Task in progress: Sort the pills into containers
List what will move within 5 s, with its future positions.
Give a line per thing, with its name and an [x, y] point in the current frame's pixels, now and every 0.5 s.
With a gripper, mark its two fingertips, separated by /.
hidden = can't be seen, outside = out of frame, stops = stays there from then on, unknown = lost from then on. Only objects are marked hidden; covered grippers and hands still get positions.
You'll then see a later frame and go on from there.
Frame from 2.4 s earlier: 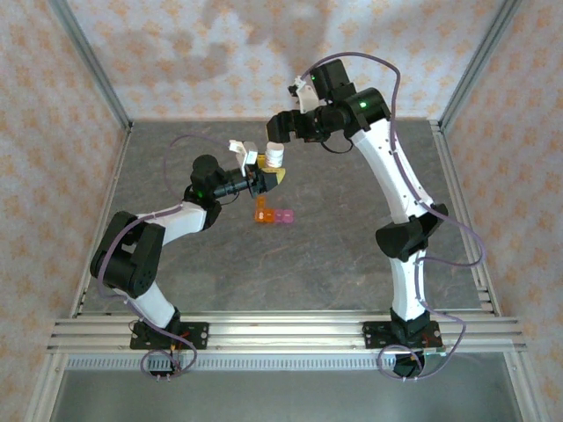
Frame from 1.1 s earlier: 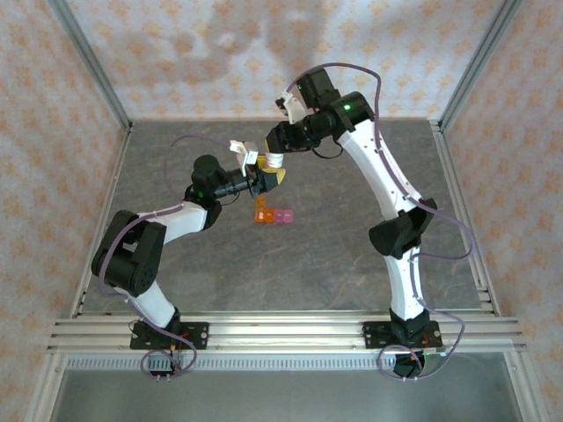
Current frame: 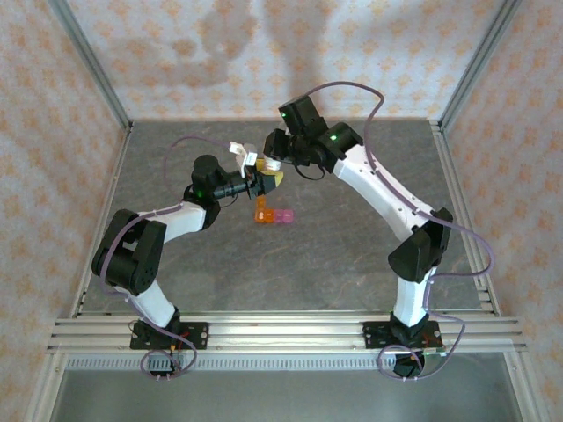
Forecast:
white pill bottle with orange label: [272, 163] [272, 163] [272, 161] [272, 159] [272, 151] [271, 140] stops
robot's left gripper: [278, 166]/[282, 173] [278, 166]/[282, 173] [278, 165]/[282, 172] [277, 160]/[282, 168] [277, 155]/[282, 162] [276, 139]/[281, 146] stops
robot's right gripper: [268, 150]/[278, 153] [269, 149]/[278, 152] [264, 148]/[280, 153] [260, 141]/[289, 149] [281, 114]/[310, 124] [273, 115]/[299, 117] [267, 122]/[290, 123] [265, 123]/[285, 124] [265, 124]/[276, 125] [265, 126]/[276, 127] [261, 125]/[280, 128]

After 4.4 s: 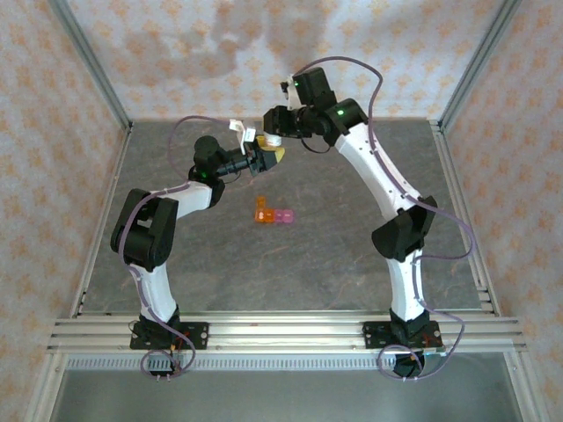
robot's right gripper: [265, 127]/[275, 128] [264, 125]/[279, 127] [259, 126]/[280, 130] [258, 134]/[277, 139] [283, 125]/[307, 127] [268, 117]/[290, 117] [262, 124]/[279, 123] [263, 127]/[275, 127] [264, 130]/[276, 130] [264, 127]/[288, 130] [269, 114]/[290, 114]

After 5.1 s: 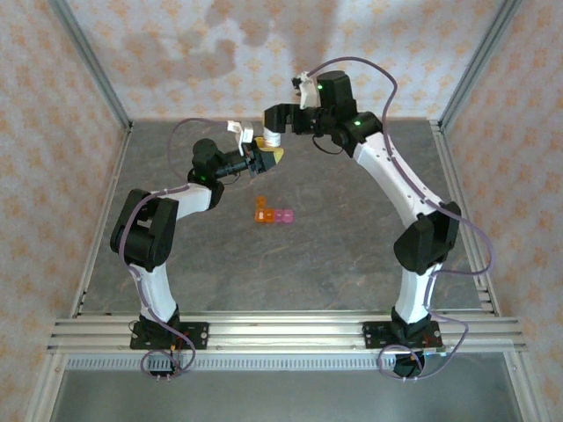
robot's right gripper: [264, 119]/[284, 118] [265, 128]/[277, 127] [266, 130]/[274, 130] [260, 125]/[276, 129] [284, 114]/[306, 117] [261, 128]/[278, 126] [265, 131]/[274, 130] [266, 133]/[277, 134] [262, 129]/[277, 131] [263, 126]/[287, 129] [270, 115]/[294, 115]

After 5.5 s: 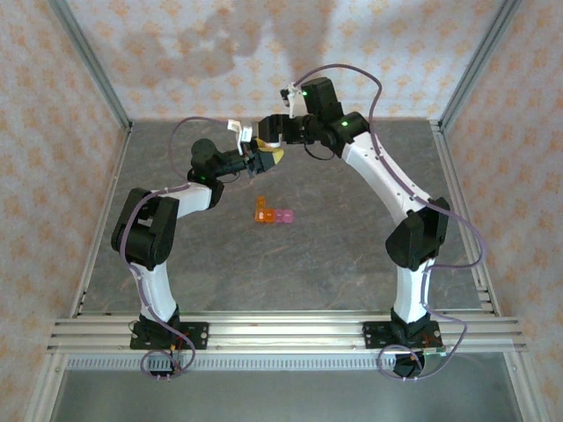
white pill bottle with orange label: [272, 141] [272, 141] [274, 142] hidden hidden hidden hidden [351, 213] stops
robot's left gripper: [279, 144]/[282, 150] [279, 144]/[282, 150] [278, 144]/[282, 151] [267, 141]/[279, 158] [248, 138]/[268, 153] [231, 145]/[257, 155] [222, 145]/[250, 154] [224, 149]/[252, 159] [240, 153]/[247, 155] [250, 162]/[250, 162] [254, 172]/[254, 172]
robot's right gripper: [259, 132]/[277, 132] [262, 129]/[274, 129] [265, 128]/[274, 128] [296, 127]/[305, 129] [333, 168]/[343, 170] [353, 191]/[362, 195] [346, 196]/[366, 205] [331, 153]/[356, 161] [289, 195]/[312, 195] [282, 210]/[304, 208] [281, 212]/[303, 210]

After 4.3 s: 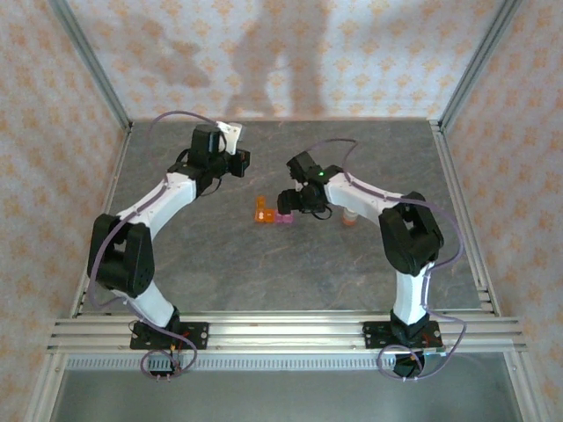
robot's left gripper: [249, 155]/[249, 155] [251, 170]/[251, 170] [256, 179]/[256, 179] [260, 184]/[260, 184] [261, 191]/[262, 191] [262, 195]/[262, 195] [263, 203]/[264, 203] [260, 210]/[260, 210] [259, 214]/[259, 214] [260, 218]/[260, 218] [262, 219]/[262, 219]

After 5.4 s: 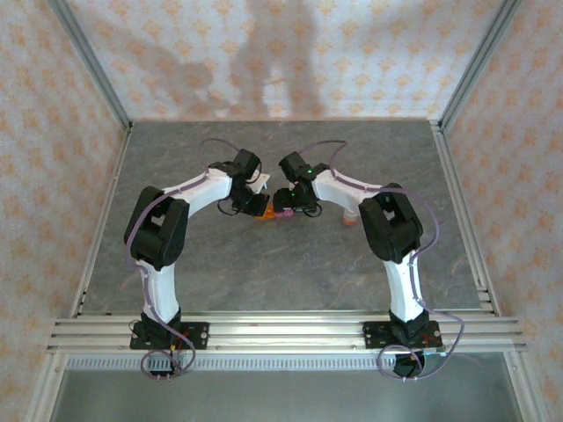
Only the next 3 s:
robot's left gripper: [262, 213]/[262, 213] [254, 187]/[259, 188] [225, 156]/[255, 160] [196, 159]/[230, 163] [161, 180]/[196, 178] [164, 199]/[196, 196] [173, 201]/[204, 200]
robot's right gripper: [280, 209]/[300, 209] [282, 198]/[303, 199] [297, 154]/[327, 159] [375, 145]/[407, 160] [414, 169]/[443, 190] [408, 179]/[438, 196] [396, 193]/[426, 206]

